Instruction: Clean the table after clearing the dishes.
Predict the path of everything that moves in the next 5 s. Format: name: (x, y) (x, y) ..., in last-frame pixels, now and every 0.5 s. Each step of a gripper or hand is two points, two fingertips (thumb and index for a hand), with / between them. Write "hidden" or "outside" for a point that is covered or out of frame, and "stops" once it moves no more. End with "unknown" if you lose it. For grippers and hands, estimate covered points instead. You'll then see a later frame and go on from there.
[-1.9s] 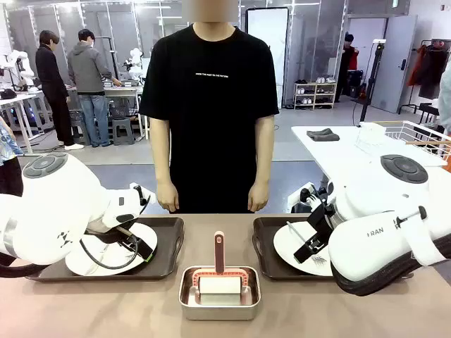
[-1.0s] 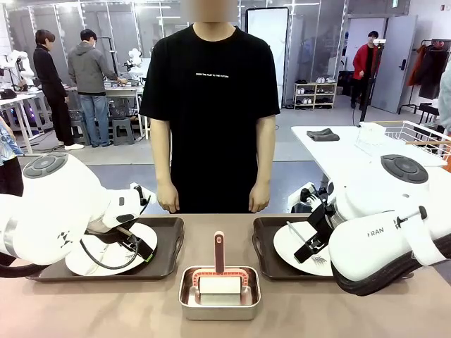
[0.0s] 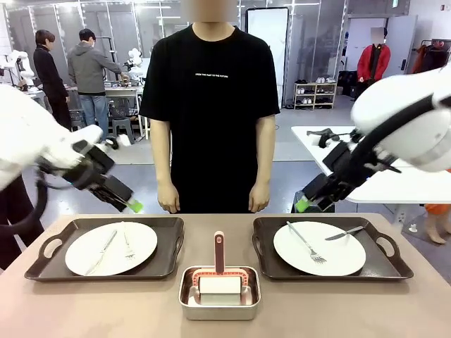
dark brown tray: (108, 249) (108, 249) (108, 249) (108, 249) (108, 249) (108, 249) (108, 249) (120, 244) (181, 216) (259, 188) (311, 165)
white plate: (111, 249) (111, 249) (111, 249) (111, 249) (111, 249) (111, 249) (111, 249) (123, 243) (181, 215) (260, 186) (311, 163)
silver fork: (127, 242) (127, 242) (127, 242) (127, 242) (127, 242) (127, 242) (127, 242) (137, 236) (191, 209) (261, 182) (305, 161)
silver table knife: (102, 252) (102, 252) (102, 252) (102, 252) (102, 252) (102, 252) (102, 252) (114, 246) (176, 218) (256, 188) (312, 165)
hand on the left: (178, 209)/(173, 213) (178, 209)/(173, 212) (178, 209)/(173, 212) (171, 208)/(166, 211) (154, 205)/(149, 210) (137, 203)/(131, 209) (86, 207)/(78, 212) (89, 220)/(78, 223) (135, 201)/(127, 207) (217, 188)/(210, 193) (294, 177)/(285, 180)
hand on the right: (249, 209)/(254, 212) (249, 209)/(253, 212) (249, 209)/(253, 212) (245, 208)/(249, 211) (236, 206)/(240, 210) (226, 204)/(231, 208) (194, 208)/(198, 215) (186, 218)/(194, 224) (223, 193)/(231, 198) (265, 168)/(273, 169) (287, 150)/(294, 151)
robot's left gripper: (142, 213)/(127, 209) (71, 182)/(71, 197) (2, 182)/(5, 208) outside outside outside stops
robot's right gripper: (320, 209)/(299, 210) (362, 197)/(350, 178) (418, 185)/(417, 156) outside outside stops

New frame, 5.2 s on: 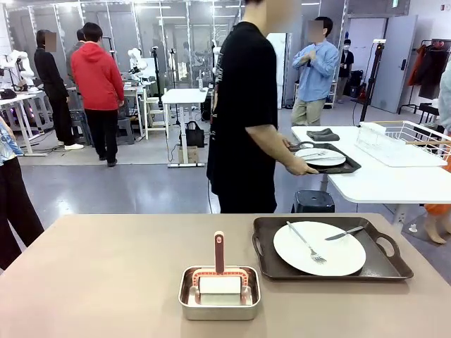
dark brown tray: (322, 158) (333, 155) (340, 153) stops
white plate: (320, 156) (331, 153) (338, 151) stops
silver fork: (313, 155) (324, 151) (333, 149) (335, 149) (335, 149) (335, 149) (335, 149) (334, 142) (332, 131) (330, 121) (333, 115)
silver table knife: (324, 158) (335, 154) (342, 153) stops
gray cloth: (323, 135) (323, 135) (323, 135) (323, 135) (323, 135) (323, 135) (317, 134) (317, 130) (325, 124) (332, 118) (335, 114)
hand on the left: (317, 172)/(307, 175) (329, 167)/(320, 169) (327, 164)/(319, 168) (305, 172)/(298, 177) (293, 183)/(283, 186) (300, 182)/(289, 185) (311, 168)/(303, 174) (322, 150)/(317, 157) (328, 134)/(324, 141) (333, 119)/(331, 126) (334, 113)/(333, 120)
hand on the right: (289, 146)/(296, 147) (299, 143)/(306, 144) (300, 142)/(306, 143) (297, 142)/(302, 144) outside (309, 136)/(315, 132) (312, 134)/(317, 131) (313, 127)/(319, 126) (319, 120)/(326, 119) (325, 112)/(333, 112) (326, 108)/(335, 108)
robot's left gripper: outside outside (53, 132)/(54, 138) (98, 190)/(102, 170) (102, 200)/(106, 178) (105, 199)/(110, 176) (164, 182)/(172, 157) (196, 186)/(208, 161) (201, 212)/(208, 189) (213, 233)/(217, 210) (216, 247)/(220, 225)

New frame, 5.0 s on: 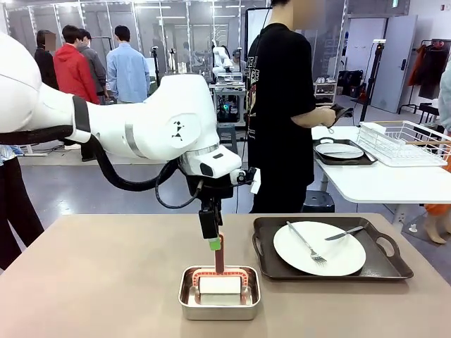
pink lint roller: (220, 274) (220, 274) (220, 274) (220, 274) (220, 274) (220, 271) (214, 248) (203, 219) (193, 213) (183, 207) (171, 212)
silver fork: (333, 115) (332, 111) (341, 115) (358, 125) (370, 125) (375, 131) stops
silver table knife: (343, 152) (343, 152) (343, 152) (343, 152) (343, 152) (343, 152) (343, 152) (342, 145) (339, 132) (335, 119) (337, 116)
gray cloth: (335, 114) (329, 113) (325, 120) (317, 122) hidden hidden (320, 124) (322, 124) (326, 120) stops
hand on the left: (334, 113)/(333, 120) (328, 104)/(329, 111) (343, 113)/(345, 118) (361, 121)/(360, 127) (373, 115)/(372, 122) (365, 130)/(361, 136) (341, 149)/(336, 153) (341, 143)/(336, 147) (338, 129)/(335, 134) (336, 116)/(334, 122) (341, 114)/(339, 121)
hand on the right: (326, 108)/(335, 108) (321, 106)/(330, 106) (321, 109)/(328, 111) outside outside outside outside outside outside (323, 106)/(331, 108) (321, 112)/(329, 115)
robot's left gripper: (216, 247)/(220, 225) (221, 256)/(225, 233) (220, 260)/(224, 237) (220, 260)/(222, 246) (222, 255)/(223, 253) (222, 255)/(222, 253) (220, 228)/(220, 224) (199, 190)/(195, 187) (177, 184)/(171, 182) (179, 183)/(173, 182) (168, 190)/(162, 189)

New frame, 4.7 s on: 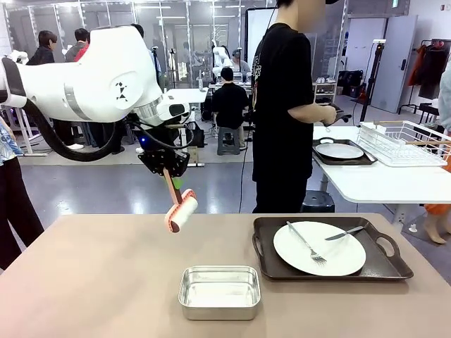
pink lint roller: (179, 204) (166, 217) (165, 237) (160, 247) (153, 254) (139, 254) (112, 255) (93, 255) (83, 255) (74, 254) (72, 254)
white plate: (340, 151) (340, 151) (340, 151) (340, 151) (340, 151) (339, 150) (336, 144) (336, 135) (338, 131) (341, 127) (334, 124)
silver table knife: (333, 113) (339, 118) (355, 115) (368, 118) (375, 123) (376, 129) stops
gray cloth: (331, 114) (327, 121) (324, 122) (316, 120) (311, 118) hidden (321, 122) (328, 122) (330, 126) (331, 131) (341, 125)
hand on the left: (335, 111)/(334, 117) (345, 116)/(342, 123) (357, 113)/(356, 120) (370, 109)/(368, 115) (375, 117)/(373, 124) (362, 142)/(358, 148) (347, 145)/(340, 150) (346, 133)/(339, 138) (347, 128)/(339, 133) (349, 123)/(340, 128) (340, 121)/(333, 126)
hand on the right: (323, 106)/(331, 108) (319, 116)/(327, 119) (316, 118)/(323, 120) (316, 116)/(321, 117) (315, 114)/(320, 115) outside outside (324, 115)/(330, 119) (324, 119)/(331, 124) (324, 124)/(332, 129) (335, 116)/(344, 120)
robot's left gripper: (178, 184)/(172, 183) (163, 196)/(156, 197) (158, 216)/(152, 218) (151, 229)/(146, 232) (143, 237)/(138, 240) (128, 239)/(123, 241) (101, 239)/(96, 242) (68, 238)/(63, 239) (65, 238)/(59, 239) stops

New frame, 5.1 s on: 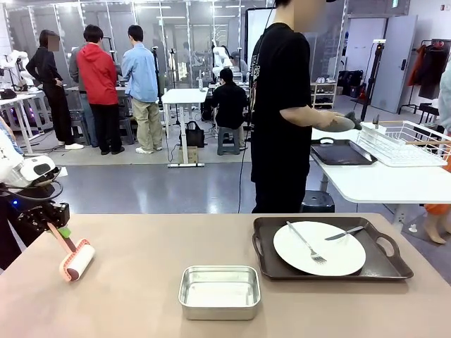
pink lint roller: (72, 254) (53, 253) (29, 250) (23, 230) (16, 211) (13, 199) (14, 198) (24, 190) (109, 171) (172, 194) (201, 227)
white plate: (333, 124) (373, 96) (402, 80) (408, 99) (414, 118) (419, 130) (421, 131) stops
gray cloth: (344, 123) (325, 123) (321, 127) (321, 130) (321, 134) (320, 136) stops
hand on the left: (338, 120)/(331, 126) (371, 97)/(362, 104) (398, 81)/(389, 89) (410, 94)/(406, 100) (422, 106)/(423, 110) (402, 125)/(403, 128) (334, 154)/(329, 158) (285, 175)/(276, 181) (297, 170)/(288, 177) (293, 169)/(284, 175) (264, 174)/(256, 180)
hand on the right: (338, 114)/(347, 117) (316, 117)/(323, 120) (317, 120)/(322, 123) outside outside outside outside (316, 134)/(325, 134) outside outside (282, 172)/(285, 178)
robot's left gripper: (66, 235)/(59, 236) (47, 232)/(40, 233) (28, 229)/(21, 229) (18, 206)/(10, 206) (6, 175)/outside (6, 177)/outside (6, 177)/outside (16, 170)/(9, 170) (111, 132)/(107, 129) (171, 178)/(171, 173) (208, 217)/(210, 210)

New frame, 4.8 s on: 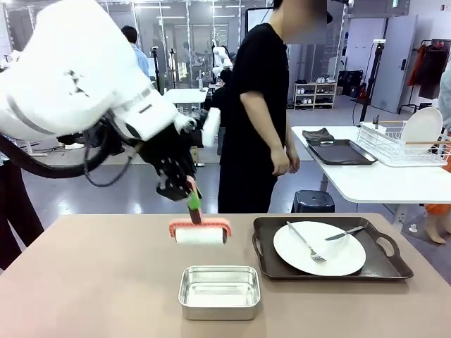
pink lint roller: (199, 223) (204, 234) (209, 246) (212, 262) (216, 276) (219, 276) (221, 274) stops
hand on the left: (287, 168)/(278, 175) (231, 183)/(224, 189) (175, 199)/(171, 203) (184, 201)/(179, 205) (188, 204)/(183, 208) (171, 210)/(166, 214) (159, 211)/(154, 215) (159, 211)/(153, 215) (165, 211)/(160, 215) (171, 210)/(165, 214) (173, 210)/(168, 214)
hand on the right: (290, 167)/(293, 173) (270, 180)/(272, 187) (249, 194)/(252, 201) (260, 204)/(262, 209) (270, 209)/(273, 213) (254, 209)/(257, 213) (246, 210)/(250, 213) (243, 210)/(248, 213) (244, 211)/(249, 213) (246, 211)/(251, 213) (248, 211)/(252, 213)
robot's left gripper: (196, 203)/(198, 196) (209, 218)/(211, 211) (210, 226)/(212, 220) (214, 245)/(216, 239) (218, 259)/(219, 252) (222, 260)/(223, 254) (225, 256)/(226, 251) (225, 255)/(226, 250) (225, 254)/(226, 249) (216, 264)/(222, 245) (217, 259)/(223, 239)

